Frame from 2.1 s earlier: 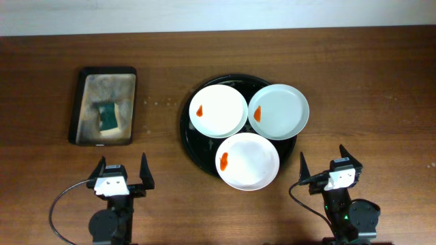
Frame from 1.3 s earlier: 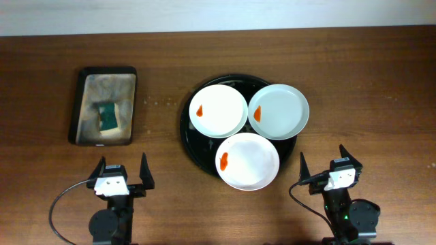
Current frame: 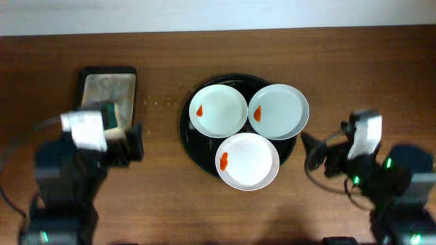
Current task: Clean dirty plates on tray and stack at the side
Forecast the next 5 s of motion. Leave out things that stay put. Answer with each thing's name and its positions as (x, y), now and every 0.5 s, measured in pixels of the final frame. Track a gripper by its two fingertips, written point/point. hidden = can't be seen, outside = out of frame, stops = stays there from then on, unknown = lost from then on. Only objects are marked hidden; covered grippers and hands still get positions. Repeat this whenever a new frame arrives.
green and yellow sponge: (108, 117) (108, 117) (108, 117) (108, 117) (108, 119) (110, 115) (113, 109) (115, 106) (111, 106) (107, 106) (108, 109)
robot's left gripper: (94, 118)/(137, 118) (99, 87)/(139, 85) (102, 100)/(116, 97) (99, 112)/(110, 109) (102, 122)/(116, 118) (112, 117)/(112, 117) (111, 103)/(111, 103) (115, 107)/(115, 107) (118, 111)/(118, 111) (113, 112)/(113, 112) (110, 112)/(110, 112)
robot's right gripper: (304, 130)/(341, 121) (290, 101)/(321, 99) (286, 103)/(315, 103) stops

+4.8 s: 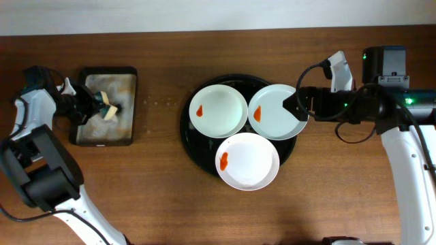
green and yellow sponge: (104, 105) (112, 114) (106, 105) (107, 109) (108, 112) (104, 99) (198, 82) (213, 106) (208, 109) (206, 113) (206, 114)
robot's left gripper: (106, 107)/(106, 107) (112, 115)/(112, 115) (104, 96)/(104, 96) (109, 115)/(109, 115) (108, 105)/(108, 105) (106, 90)/(106, 90) (201, 84)/(201, 84) (216, 108)/(216, 108) (210, 105)/(210, 105) (209, 111)/(209, 111) (209, 111)/(209, 111)
robot's right gripper: (285, 104)/(313, 105) (285, 104)/(313, 105) (285, 104)/(313, 105) (285, 104)/(313, 105) (285, 104)/(313, 105) (285, 104)/(313, 105) (277, 105)/(304, 109) (256, 116)/(263, 118) (245, 122)/(249, 123) (241, 122)/(248, 124) (239, 124)/(244, 126)

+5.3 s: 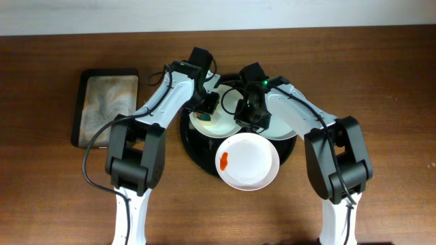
green and yellow sponge: (206, 114) (203, 117) (200, 119) (199, 120) (200, 120) (198, 119) (204, 113) (225, 112) (224, 118) (222, 119) (221, 120)
white plate: (218, 111) (217, 113) (216, 115) (217, 116) (221, 114) (229, 113) (237, 114) (236, 115) (236, 118) stops
robot's left gripper: (209, 111)/(209, 111) (214, 113)/(214, 113) (208, 120)/(208, 120) (194, 118)/(194, 118) (191, 116)/(191, 116) (201, 114)/(201, 114) (203, 105)/(208, 105) (228, 106)/(228, 106) (225, 115)/(225, 115) (220, 115)/(220, 115) (220, 115)/(220, 115)
robot's right gripper: (241, 126)/(244, 127) (244, 125)/(244, 125) (244, 125)/(244, 125) (243, 125)/(243, 125) (243, 122)/(243, 122) (261, 112)/(261, 112) (266, 111)/(266, 111) (263, 110)/(263, 110) (263, 111)/(263, 111) (256, 116)/(269, 118) (257, 119)/(268, 122)

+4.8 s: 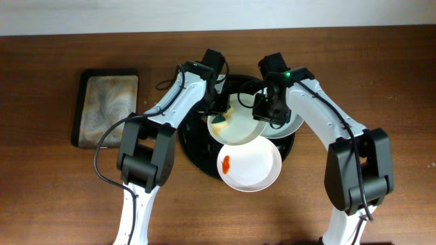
green and yellow sponge: (221, 120) (221, 120) (218, 120) (216, 116) (214, 110) (214, 109) (213, 108) hidden hidden hidden hidden
white plate: (236, 119) (236, 119) (234, 118) (239, 116) (251, 113) (254, 109) (255, 105) (242, 93) (240, 91) (279, 84) (328, 76)
robot's left gripper: (220, 115)/(220, 115) (220, 115)/(220, 115) (217, 114)/(218, 114) (216, 114)/(217, 114) (198, 104)/(204, 104) (198, 102)/(201, 102) (176, 88)/(181, 87) stops
robot's right gripper: (257, 118)/(268, 121) (258, 123)/(264, 125) (262, 122)/(262, 122) (268, 114)/(269, 114) (280, 104)/(280, 104) (279, 98)/(279, 98) (273, 85)/(273, 84) (259, 85)/(259, 84) (257, 84)/(258, 84) (255, 89)/(255, 89) (296, 94)/(297, 94)

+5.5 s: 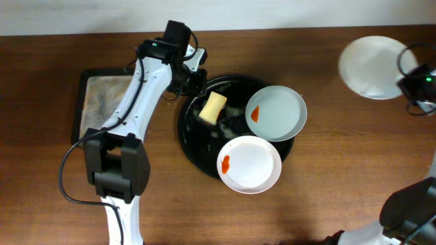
white plate: (377, 67) (385, 93) (388, 103) stops
robot's left gripper: (200, 92)/(205, 92) (199, 92)/(205, 92) (199, 89)/(206, 90) (202, 101)/(215, 105) (209, 110)/(216, 113) (208, 109)/(223, 115) (208, 109)/(220, 113) (216, 112)/(216, 112) (211, 104)/(211, 104) (213, 116)/(215, 117) (228, 122)/(236, 128)
robot's right gripper: (408, 90)/(408, 90) (415, 106)/(417, 111) (408, 84)/(417, 96) (340, 75)/(355, 84) stops

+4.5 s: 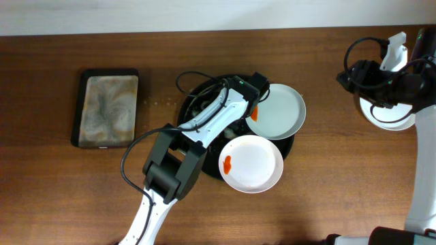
green and yellow sponge: hidden hidden (231, 123) (231, 124) (234, 127) (230, 126) (217, 118) (204, 110) (150, 97) (123, 115) (116, 118)
robot's left gripper: (213, 116)/(215, 117) (228, 122)/(236, 128) (234, 104)/(248, 111) (217, 118)/(231, 119) (221, 119)/(236, 121) (229, 126)/(243, 130) (227, 127)/(229, 128) (210, 104)/(210, 104) (157, 87)/(157, 87) (121, 113)/(121, 113) (115, 111)/(115, 111)

